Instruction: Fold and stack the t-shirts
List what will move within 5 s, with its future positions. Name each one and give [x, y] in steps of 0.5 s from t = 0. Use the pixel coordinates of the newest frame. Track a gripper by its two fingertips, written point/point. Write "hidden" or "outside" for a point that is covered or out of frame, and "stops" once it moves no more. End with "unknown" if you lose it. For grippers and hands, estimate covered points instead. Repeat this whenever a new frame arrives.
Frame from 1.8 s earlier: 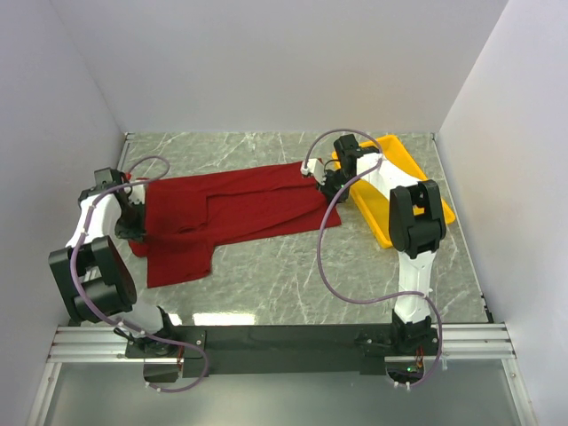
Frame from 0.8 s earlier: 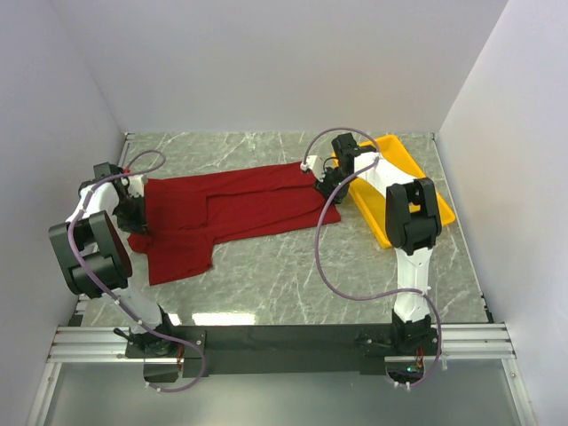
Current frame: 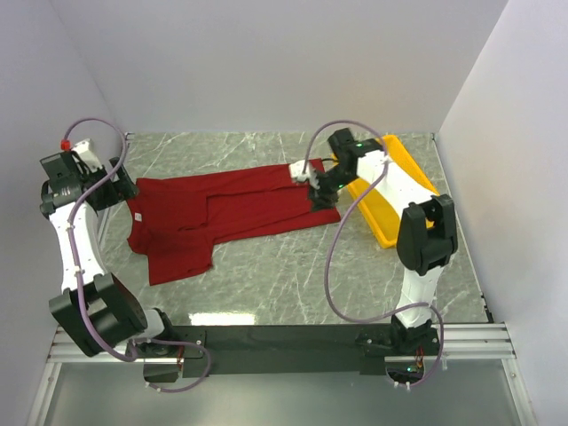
robot's left gripper: [108, 200]/[137, 189] [104, 211]/[129, 190] [113, 224]/[133, 198] [119, 228]/[139, 202] [110, 228]/[132, 201] [103, 221]/[126, 194] [128, 228]/[150, 205] [158, 232]/[181, 216] [179, 244]/[200, 242] [180, 239]/[198, 240] [187, 240]/[202, 242]
robot's right gripper: [310, 212]/[307, 201] [267, 233]/[260, 222] [221, 264]/[211, 253] [212, 268]/[203, 258] [205, 257]/[205, 257] [194, 191]/[194, 191] [201, 201]/[206, 197] [228, 191]/[239, 181] [284, 203]/[288, 188] [294, 211]/[300, 198] [298, 210]/[304, 198]

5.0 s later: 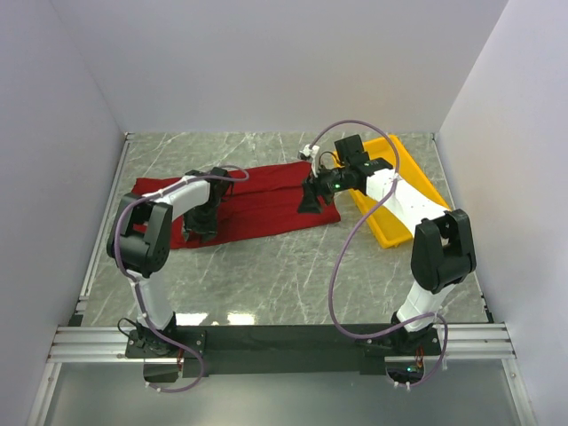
robot's left gripper: [187, 240]/[202, 242] [192, 235]/[196, 235] [183, 217]/[185, 217] [171, 208]/[171, 208] [165, 196]/[165, 196] [161, 191]/[161, 191] [160, 183]/[160, 183] [143, 173]/[170, 173] [132, 219]/[155, 207] [144, 243]/[159, 234] [144, 246]/[155, 240]
robot's right gripper: [298, 210]/[304, 198] [299, 210]/[305, 198] [300, 211]/[306, 199] [302, 210]/[308, 198] [302, 211]/[309, 200] [303, 212]/[309, 200] [303, 213]/[309, 201] [303, 214]/[309, 201] [295, 215]/[301, 203] [309, 217]/[317, 207] [317, 213]/[325, 204]

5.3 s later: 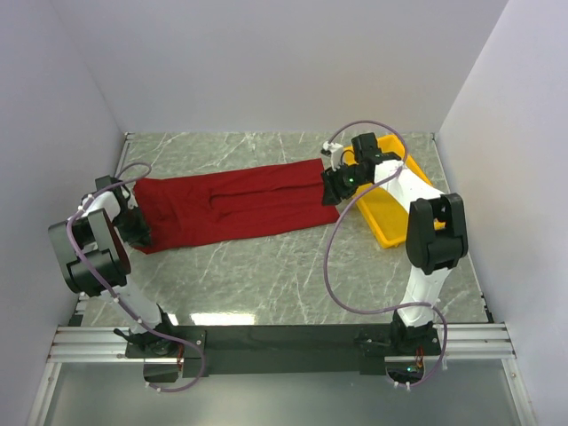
red t-shirt: [229, 206] [229, 206] [229, 206] [231, 206] [231, 207] [232, 212] [232, 217] stops
robot's left gripper: [148, 245]/[151, 243] [149, 242]/[149, 242] [149, 241]/[149, 241] [149, 241]/[149, 241] [139, 243]/[139, 243] [137, 255]/[137, 255] [136, 260]/[136, 260] [119, 255]/[132, 247] [113, 238]/[128, 228] [139, 221]/[150, 213] [158, 203]/[168, 198]
robot's right gripper: [323, 204]/[331, 198] [333, 206]/[342, 202] [333, 216]/[341, 213] [334, 222]/[334, 222] [339, 223]/[339, 223] [340, 225]/[340, 225] [344, 233]/[344, 233] [343, 233]/[348, 230] [341, 231]/[350, 227] [335, 230]/[343, 225] [331, 231]/[339, 227]

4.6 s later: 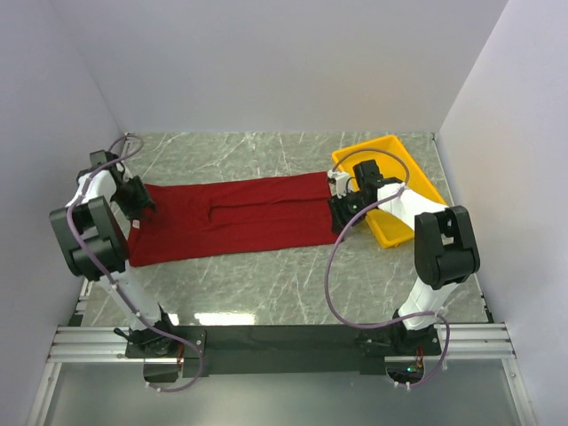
robot's left gripper: [147, 216]/[158, 210] [156, 199]/[167, 195] [161, 197]/[165, 196] [161, 194]/[161, 194] [155, 194]/[155, 194] [146, 170]/[155, 167] [201, 194]/[209, 191] [204, 201]/[212, 199] [208, 199]/[208, 199] [212, 190]/[212, 190] [205, 189]/[218, 183]

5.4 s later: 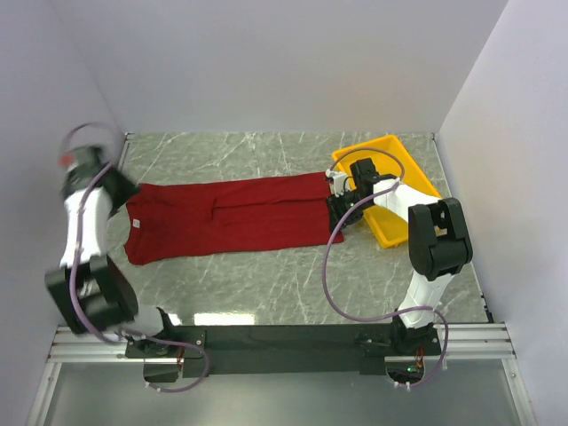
robot's left gripper: [121, 209]/[137, 193] [128, 250]/[139, 237] [139, 253]/[143, 249] [137, 251]/[137, 251] [135, 250]/[135, 250] [131, 251]/[131, 251] [125, 253]/[132, 245] [127, 203]/[138, 195] [141, 183]/[149, 177] [147, 191]/[155, 186] [147, 190]/[150, 188]
robot's right gripper: [331, 231]/[338, 226] [329, 235]/[337, 232] [329, 235]/[337, 232] [331, 234]/[339, 230] [335, 235]/[340, 233] [339, 238]/[339, 238] [335, 233]/[345, 229] [326, 219]/[334, 212] stops

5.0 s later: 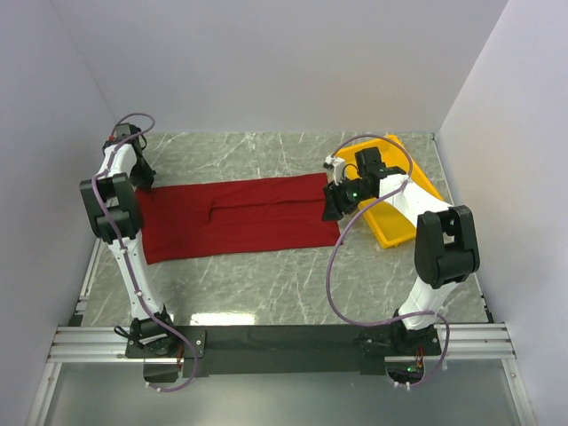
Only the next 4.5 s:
red t-shirt: [233, 217] [230, 213] [229, 206] [229, 205] [229, 205] [229, 205] [231, 207] [243, 222] [247, 227] [247, 227]
robot's left gripper: [148, 189]/[149, 189] [151, 175]/[151, 175] [171, 158]/[171, 158] [150, 146]/[159, 137] [113, 151]/[135, 133] [111, 222]/[130, 199] [116, 223]/[134, 201] [132, 234]/[147, 212] [143, 242]/[153, 221] [145, 241]/[154, 222]
robot's right gripper: [323, 219]/[331, 213] [323, 219]/[331, 213] [323, 218]/[331, 212] [323, 219]/[330, 211] [308, 249]/[305, 235] [310, 262]/[309, 248] [309, 251]/[309, 251] [309, 289]/[309, 289] [304, 269]/[303, 252] [290, 201]/[299, 194]

